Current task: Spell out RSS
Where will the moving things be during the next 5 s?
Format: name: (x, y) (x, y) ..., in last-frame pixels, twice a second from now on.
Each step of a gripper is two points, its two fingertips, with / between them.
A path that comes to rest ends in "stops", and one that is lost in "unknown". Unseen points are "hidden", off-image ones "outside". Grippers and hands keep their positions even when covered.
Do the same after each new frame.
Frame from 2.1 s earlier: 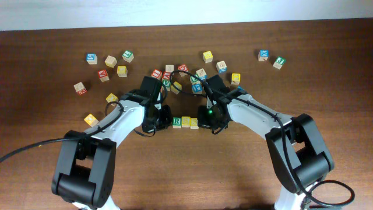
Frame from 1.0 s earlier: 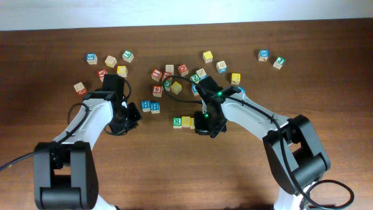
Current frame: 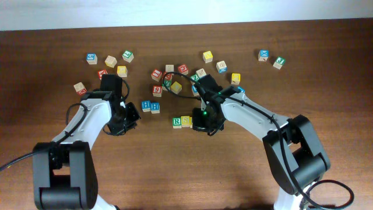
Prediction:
robot's left gripper: (133, 125)/(133, 125) (133, 125)/(133, 125) (145, 125)/(145, 125) (167, 124)/(167, 124) (170, 122)/(170, 122) (170, 121)/(170, 121) (173, 136)/(173, 136) (176, 128)/(176, 128) (171, 104)/(171, 104) (173, 109)/(173, 109) (174, 113)/(174, 113)
robot's right gripper: (197, 129)/(197, 129) (193, 127)/(194, 127) (202, 134)/(202, 134) (209, 117)/(209, 117) (200, 122)/(200, 122) (201, 123)/(201, 123) (206, 122)/(207, 122) stops

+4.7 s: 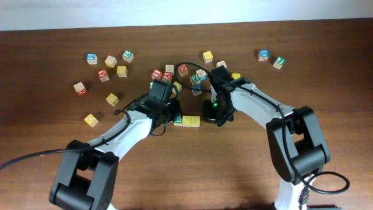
robot's left gripper: (175, 111)/(175, 111) (174, 115)/(174, 115) (174, 115)/(174, 115) (175, 109)/(175, 109) (178, 108)/(178, 108) (178, 109)/(178, 109) (162, 116)/(162, 116) (168, 120)/(168, 120) (153, 114)/(153, 114) (107, 120)/(133, 106) (106, 120)/(133, 105)
robot's right gripper: (207, 121)/(208, 121) (207, 121)/(208, 121) (207, 121)/(208, 121) (207, 121)/(208, 121) (207, 120)/(207, 120) (207, 120)/(207, 120) (201, 121)/(202, 121) (199, 119)/(199, 119) (208, 119)/(212, 119) (226, 146)/(259, 141) (221, 148)/(254, 144)

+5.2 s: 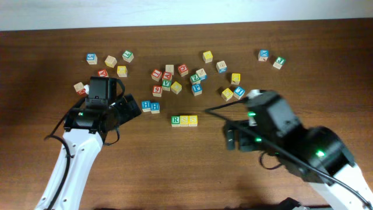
robot's left gripper: (107, 120)/(133, 105) (107, 120)/(133, 105) (106, 120)/(133, 105) (107, 120)/(133, 105) (107, 120)/(133, 105) (106, 120)/(133, 105) (107, 120)/(133, 106) (104, 121)/(131, 107) (113, 136)/(141, 135) (108, 142)/(138, 145) (94, 133)/(126, 133)
robot's right gripper: (224, 131)/(256, 128) (266, 129)/(296, 129) (261, 124)/(288, 121) (261, 126)/(290, 126) stops

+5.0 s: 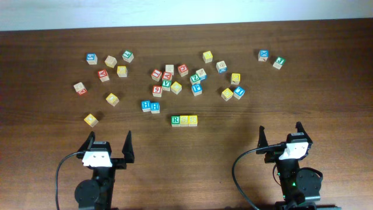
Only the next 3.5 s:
robot's left gripper: (94, 133)/(126, 133) (87, 135)/(119, 132) stops

